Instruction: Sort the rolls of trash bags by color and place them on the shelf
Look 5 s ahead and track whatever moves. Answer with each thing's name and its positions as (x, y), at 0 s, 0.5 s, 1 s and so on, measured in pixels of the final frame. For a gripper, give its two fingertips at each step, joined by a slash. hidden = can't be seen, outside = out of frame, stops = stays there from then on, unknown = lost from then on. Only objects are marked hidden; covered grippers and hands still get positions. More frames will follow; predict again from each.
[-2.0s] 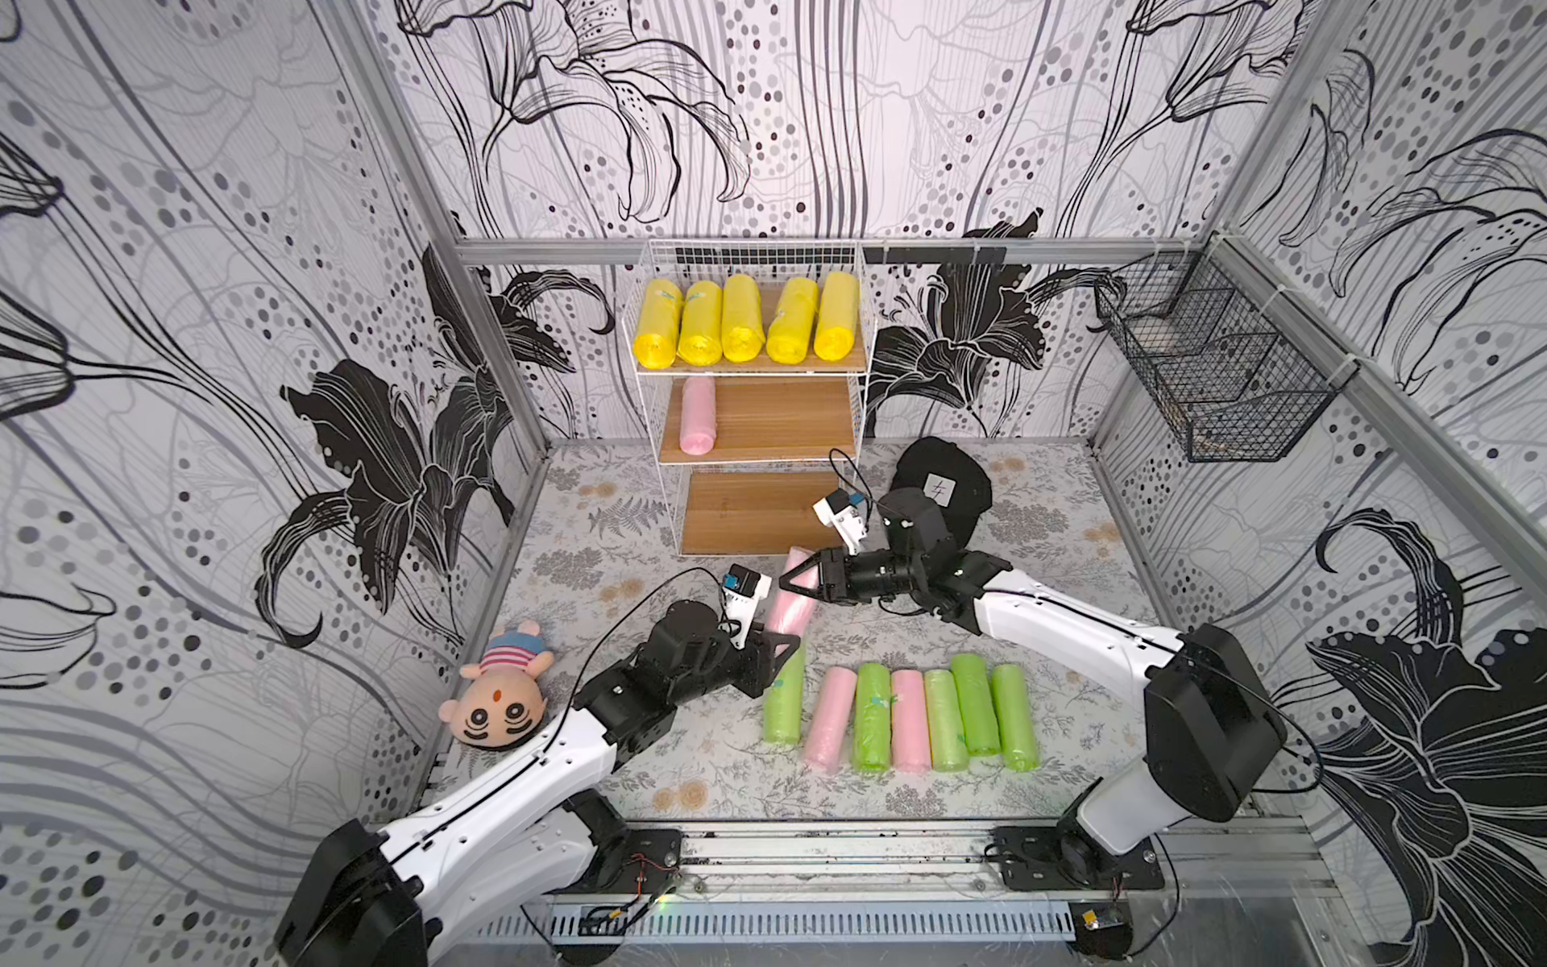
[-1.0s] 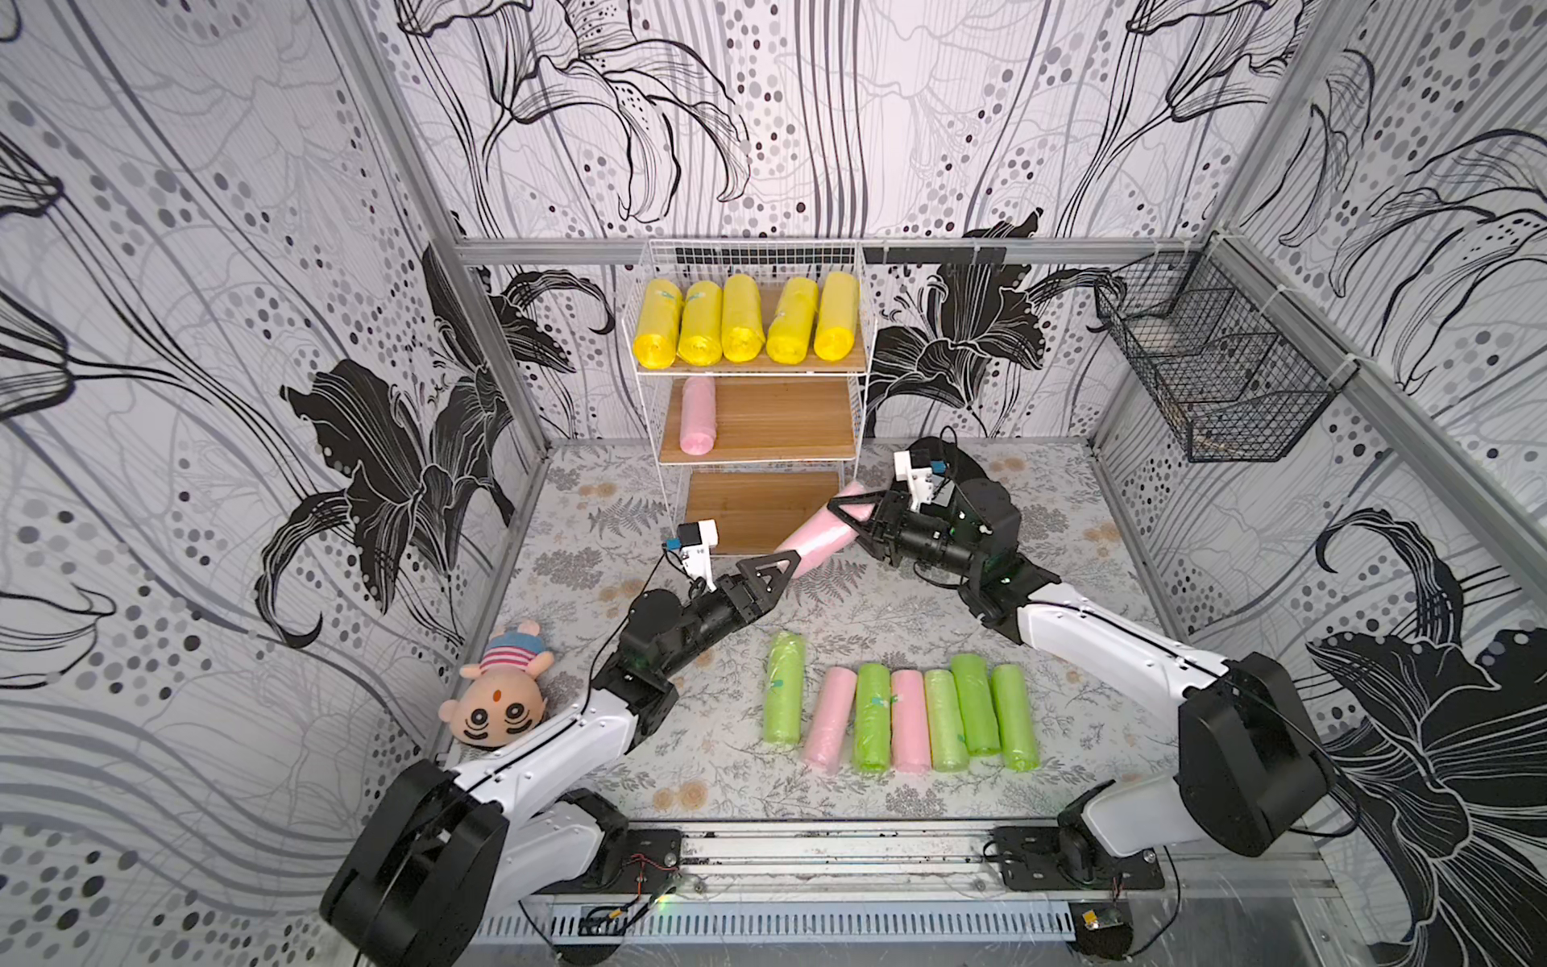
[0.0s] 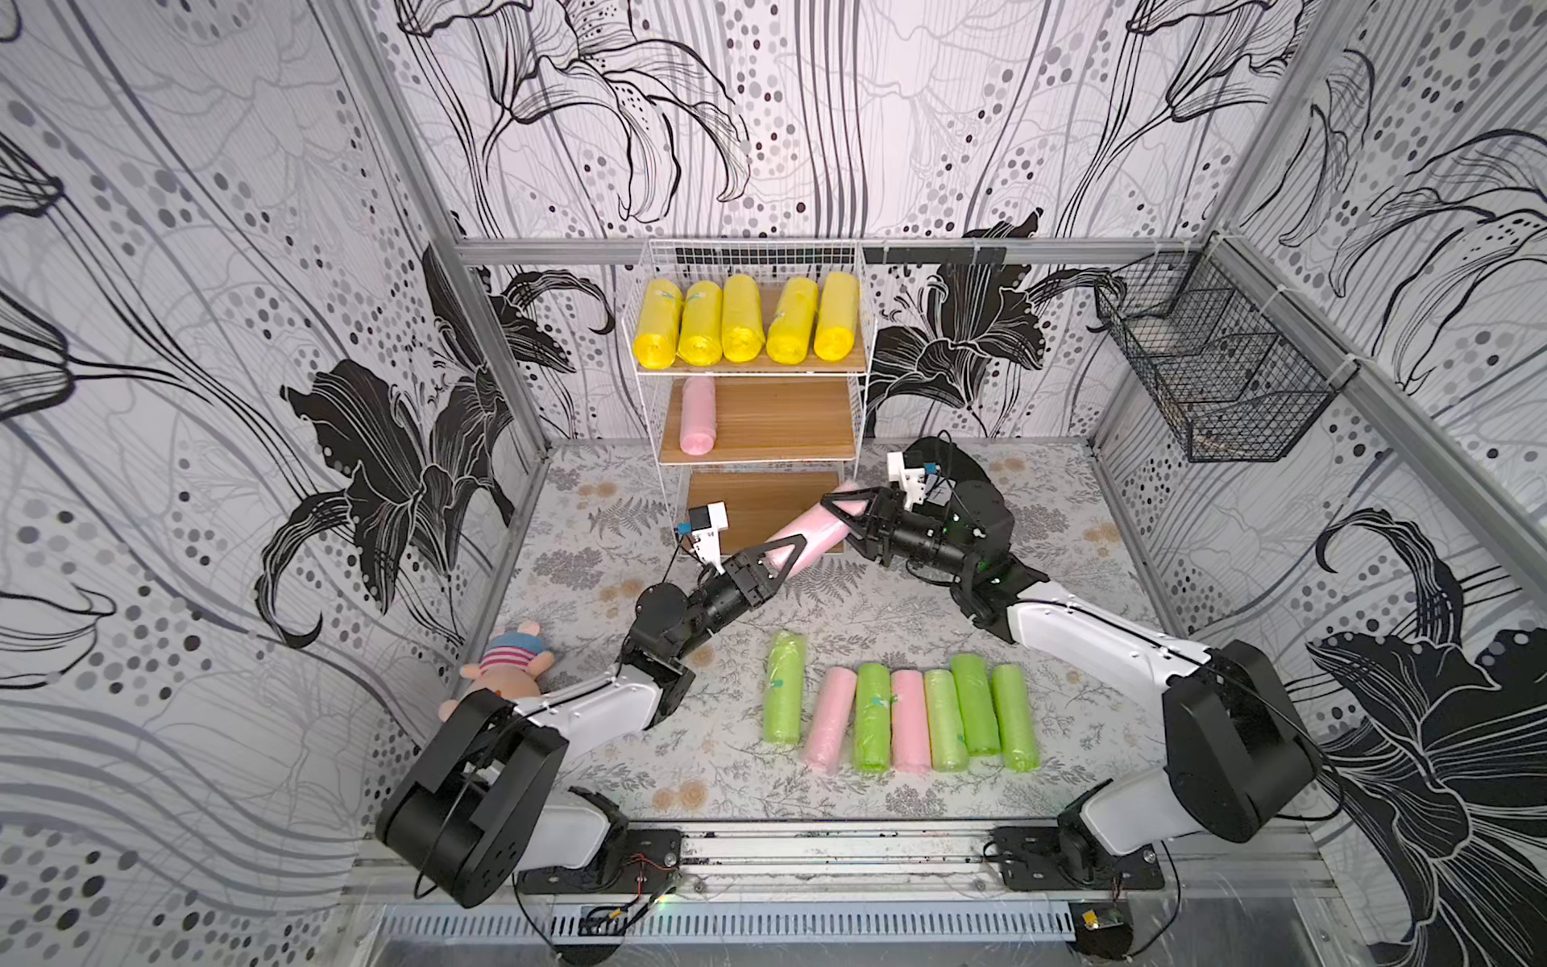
pink trash bag roll: (812, 529) (764, 472) (750, 437) (747, 418) stops
left gripper: (778, 556)/(805, 539) (737, 497)/(765, 489) (730, 456)/(759, 456) (731, 429)/(762, 431) (724, 416)/(755, 417) (719, 412)/(748, 412) (712, 421)/(751, 425) (707, 476)/(735, 472) (725, 545)/(747, 548) (732, 574)/(752, 578) (732, 575)/(752, 578)
right gripper: (819, 500)/(848, 498) (840, 502)/(866, 496) (847, 507)/(871, 500) (846, 510)/(870, 503) (846, 511)/(870, 504) (846, 512)/(870, 505) (846, 516)/(870, 509) (849, 558)/(874, 547) (828, 652)/(856, 645) (815, 689)/(847, 686) (808, 689)/(845, 688)

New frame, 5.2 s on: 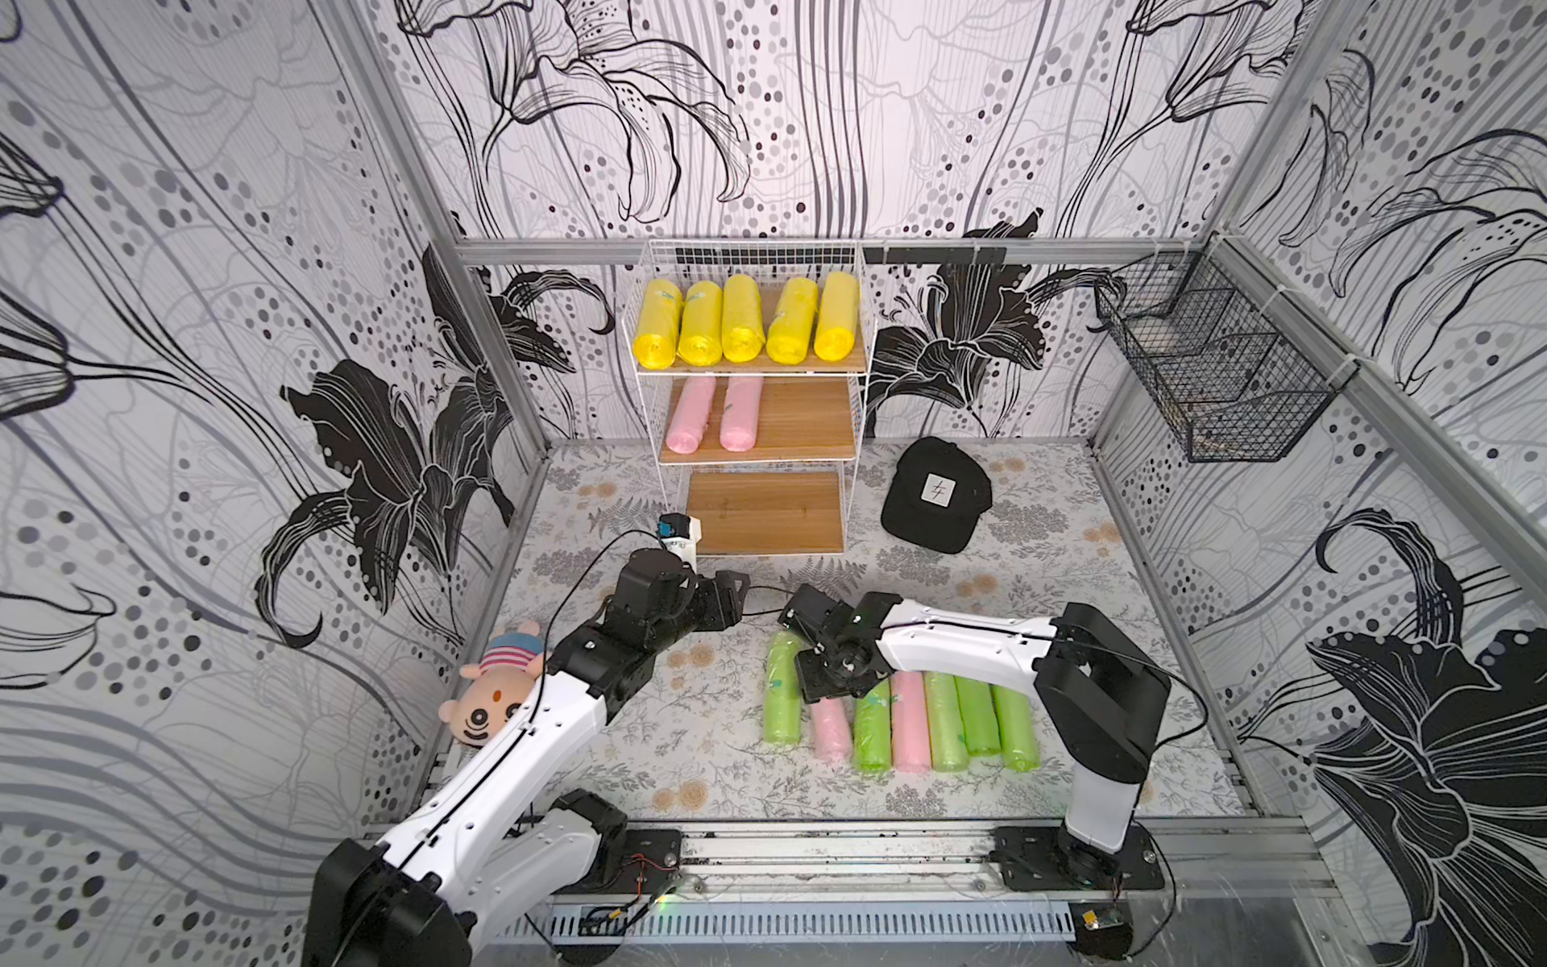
pink trash bag roll: (829, 713) (831, 660) (834, 608) (826, 558) (820, 531) (810, 525) (797, 524) (785, 512) (782, 474) (780, 436) (782, 411)
left gripper: (732, 575)/(752, 578) (735, 575)/(754, 573) (737, 575)/(756, 569) (755, 566)/(778, 558) (774, 554)/(804, 544) (772, 547)/(803, 538) (765, 541)/(794, 533) (757, 526)/(786, 520) (760, 485)/(790, 482) (762, 443)/(793, 445) (767, 415)/(799, 420)
right gripper: (805, 689)/(844, 689) (814, 635)/(848, 632) (822, 581)/(852, 575) (824, 530)/(855, 528) (824, 500)/(856, 504) (833, 492)/(865, 497) (843, 487)/(876, 494) (857, 486)/(891, 492) (865, 496)/(897, 501) (873, 506)/(903, 510) (878, 512)/(907, 514)

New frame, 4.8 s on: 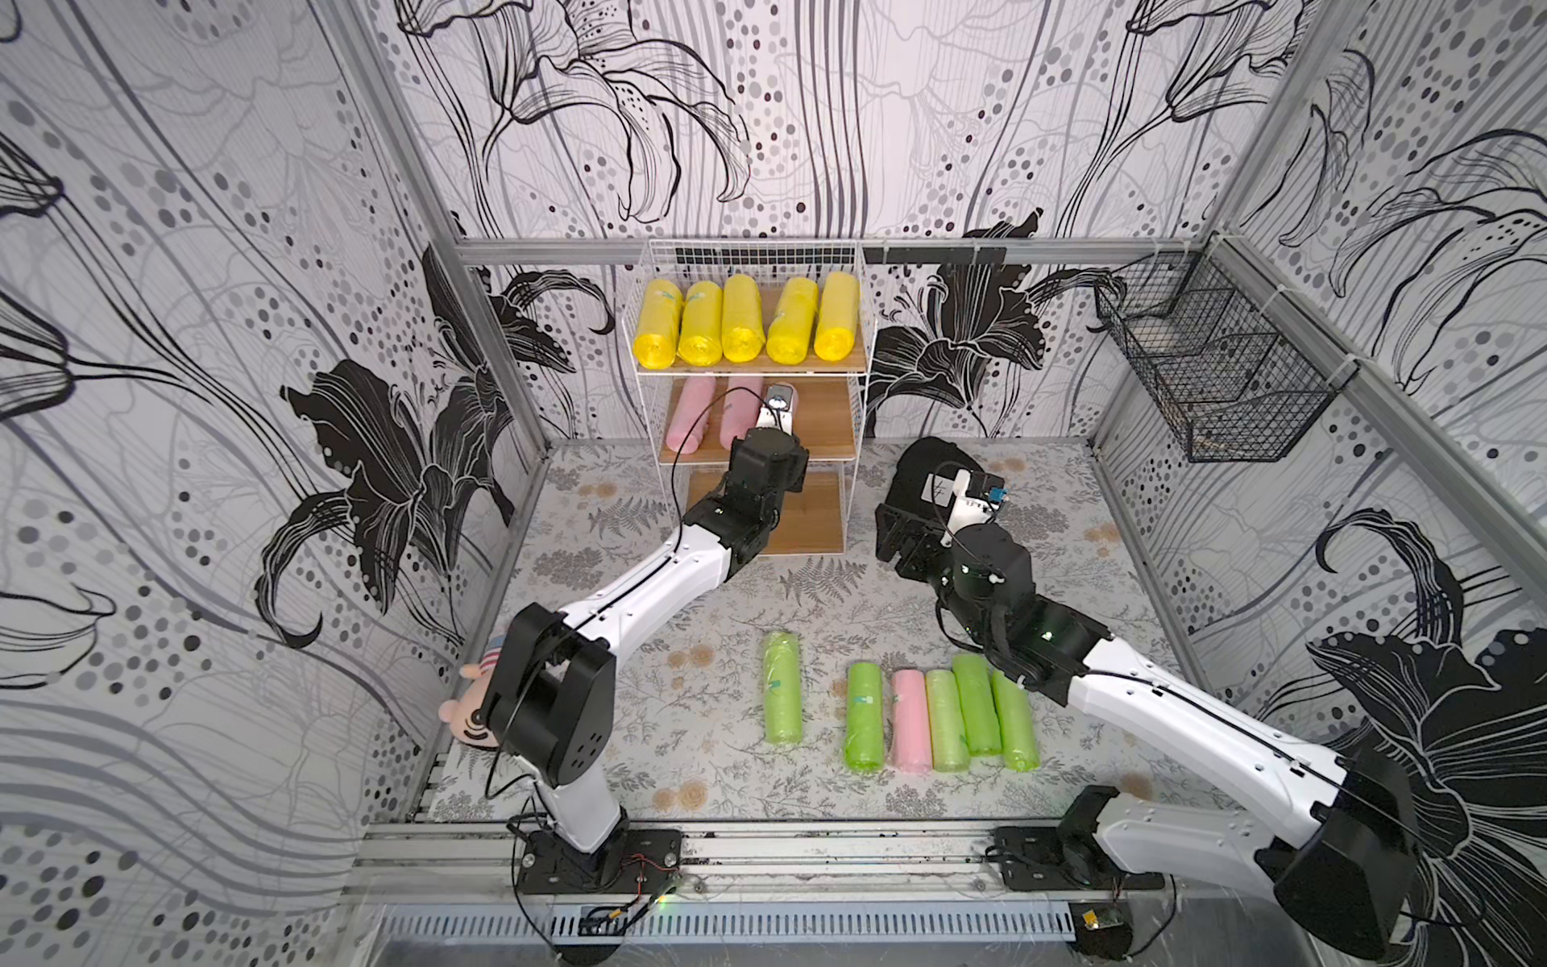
pink trash bag roll: (911, 718) (911, 718) (911, 718) (911, 718) (911, 718) (911, 718) (911, 718) (906, 722) (906, 715) (890, 676) (863, 619)
left gripper: (764, 418)/(795, 423) (761, 412)/(794, 417) (755, 411)/(791, 416) (746, 447)/(782, 450) (736, 492)/(771, 493) (752, 561)/(783, 564) (759, 576)/(788, 581) (757, 577)/(786, 582) (753, 576)/(782, 581) (756, 569)/(784, 570) (762, 557)/(790, 553)
right gripper: (877, 513)/(906, 515) (879, 511)/(908, 513) (876, 512)/(905, 514) (878, 541)/(906, 541) (881, 576)/(908, 574) (886, 661)/(922, 660) (887, 698)/(928, 696) (881, 709)/(924, 708) (883, 704)/(923, 704) (872, 662)/(909, 663) (850, 597)/(886, 601)

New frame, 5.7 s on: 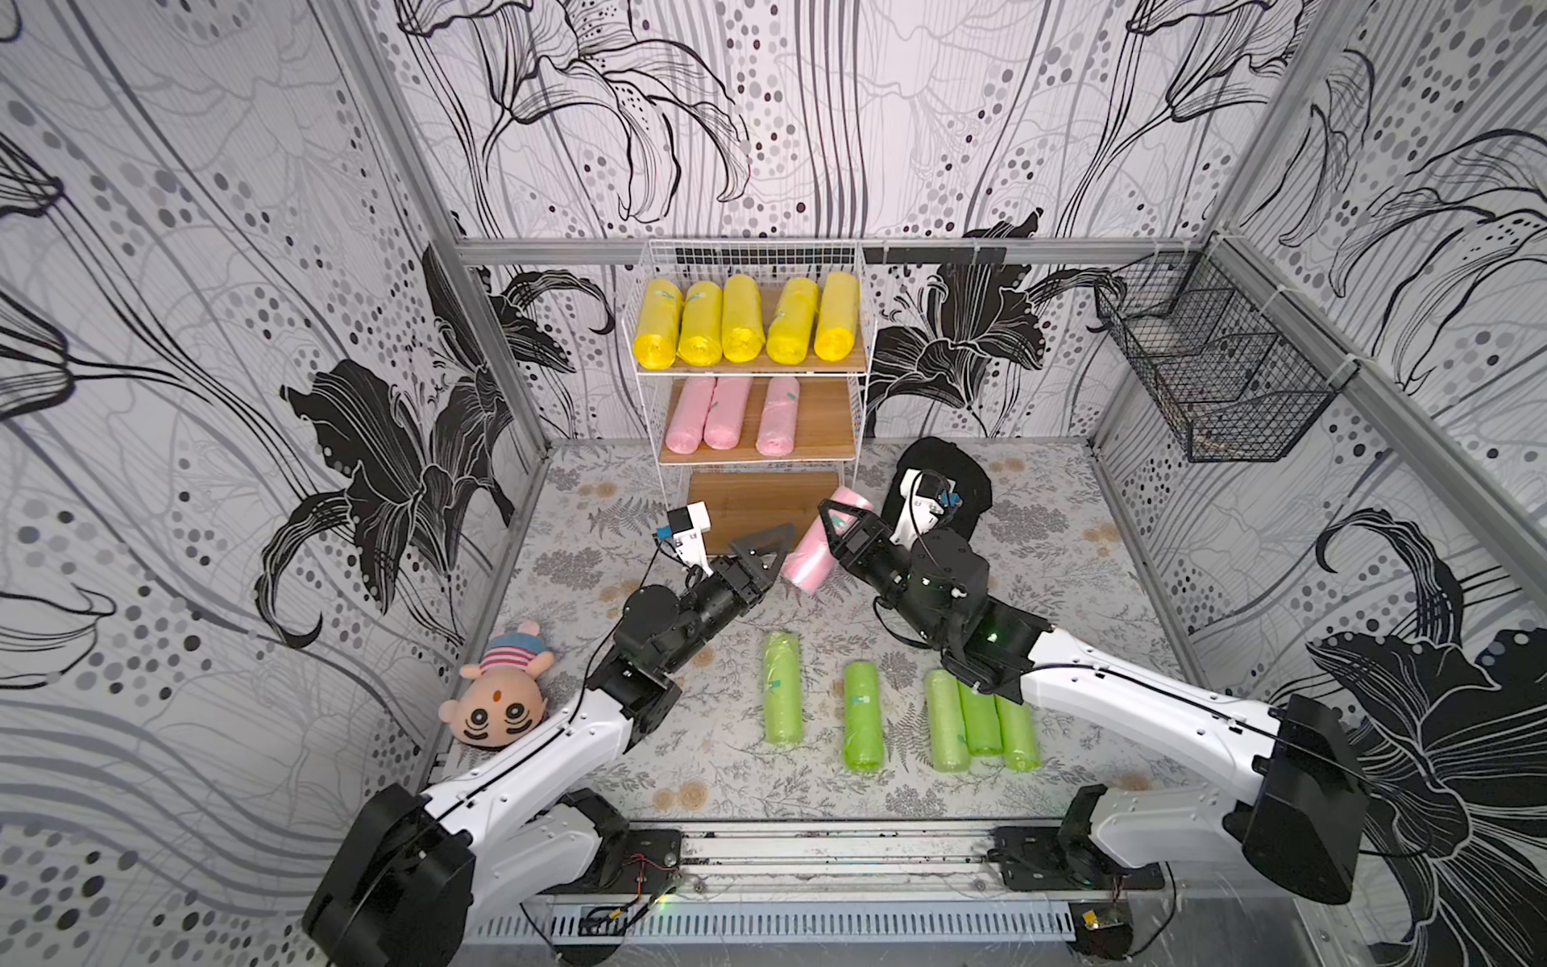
pink trash bag roll: (824, 539) (823, 528) (817, 525) (813, 517) (806, 479) (810, 450) (822, 425) (831, 413) (824, 410) stops
left gripper: (771, 542)/(798, 529) (772, 537)/(802, 524) (778, 537)/(808, 523) (778, 531)/(810, 518) (778, 492)/(810, 483) (788, 460)/(820, 457) (803, 434)/(837, 436) (814, 419)/(849, 424) (807, 413)/(850, 419) (793, 421)/(846, 430) (781, 439)/(842, 450)
right gripper: (819, 505)/(853, 513) (819, 492)/(853, 499) (819, 485)/(853, 495) (827, 484)/(861, 494) (865, 485)/(897, 497) (889, 492)/(921, 503) (905, 501)/(936, 512) (911, 505)/(943, 515) (911, 507)/(943, 516) (911, 513)/(943, 521) (911, 521)/(943, 528)

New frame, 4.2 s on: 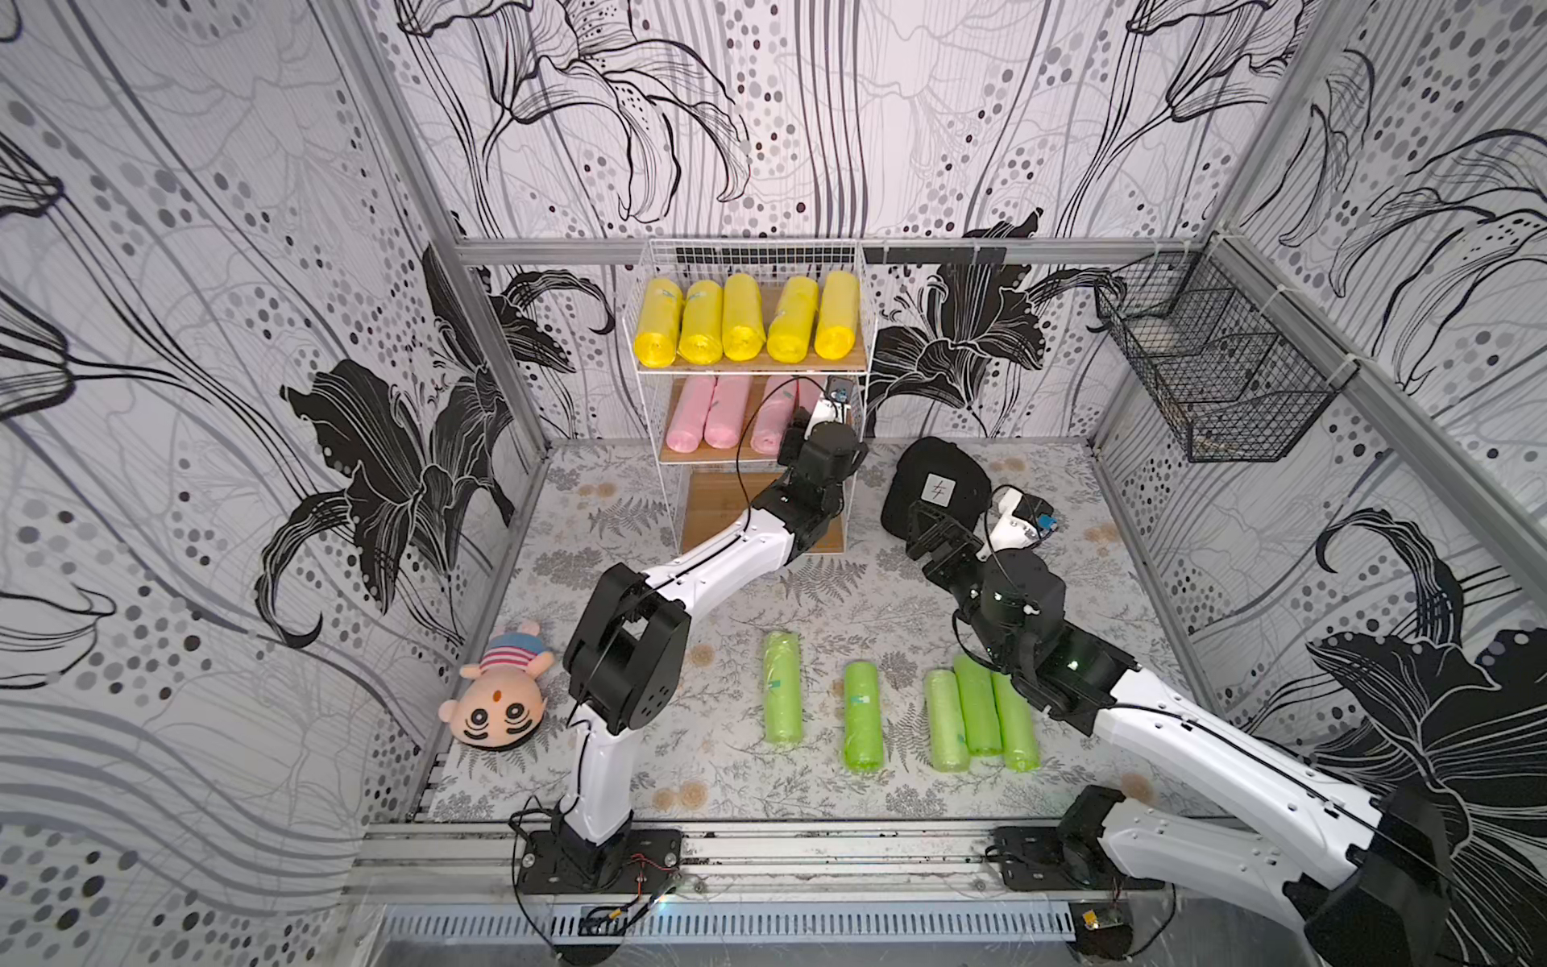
green trash bag roll: (863, 718) (863, 718) (863, 718) (863, 718) (863, 718) (863, 716) (861, 685) (837, 595) (816, 574) (802, 572) (783, 566)
left gripper: (800, 411)/(848, 418) (788, 428)/(844, 438) (776, 459)/(834, 471) (765, 544)/(801, 553) (756, 611)/(773, 618) (752, 606)/(769, 614) (756, 603)/(776, 607) (773, 595)/(798, 587) (776, 584)/(803, 573) (773, 578)/(800, 566) (756, 574)/(783, 565)
right gripper: (911, 508)/(943, 517) (911, 516)/(943, 524) (905, 537)/(937, 544) (874, 614)/(906, 615) (847, 677)/(882, 675) (845, 686)/(883, 687) (850, 651)/(883, 657) (842, 554)/(871, 563) (826, 535)/(852, 546) (816, 527)/(844, 540) (820, 518)/(849, 529)

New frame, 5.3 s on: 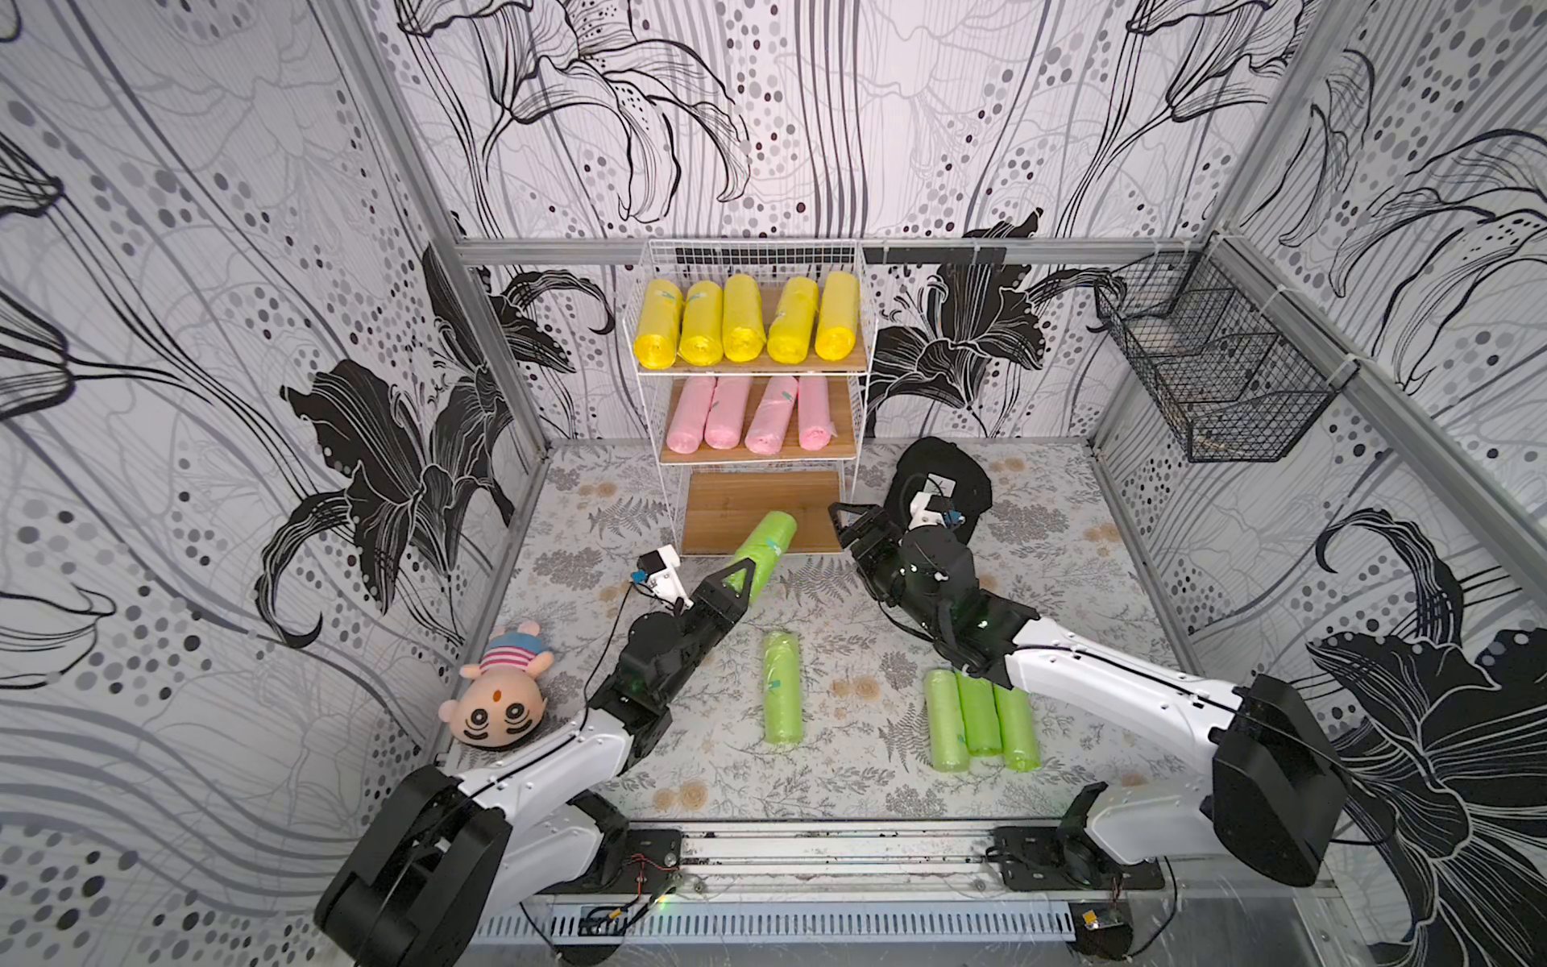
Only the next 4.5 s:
green trash bag roll: (757, 558) (706, 542) (708, 510) stops
left gripper: (730, 568)/(757, 563) (691, 546)/(715, 544) (696, 517)/(720, 515) (686, 513)/(711, 510) (686, 513)/(718, 513) (684, 523)/(718, 523) (682, 534)/(718, 534) (678, 527)/(714, 527) (675, 532)/(707, 532) (667, 536)/(696, 532)
right gripper: (829, 508)/(858, 517) (844, 515)/(870, 522) (861, 527)/(887, 532) (858, 527)/(885, 532) (856, 527)/(885, 532) (853, 530)/(881, 535) (851, 534)/(878, 538) (849, 540)/(875, 543) (786, 596)/(813, 600) (763, 659)/(802, 660)

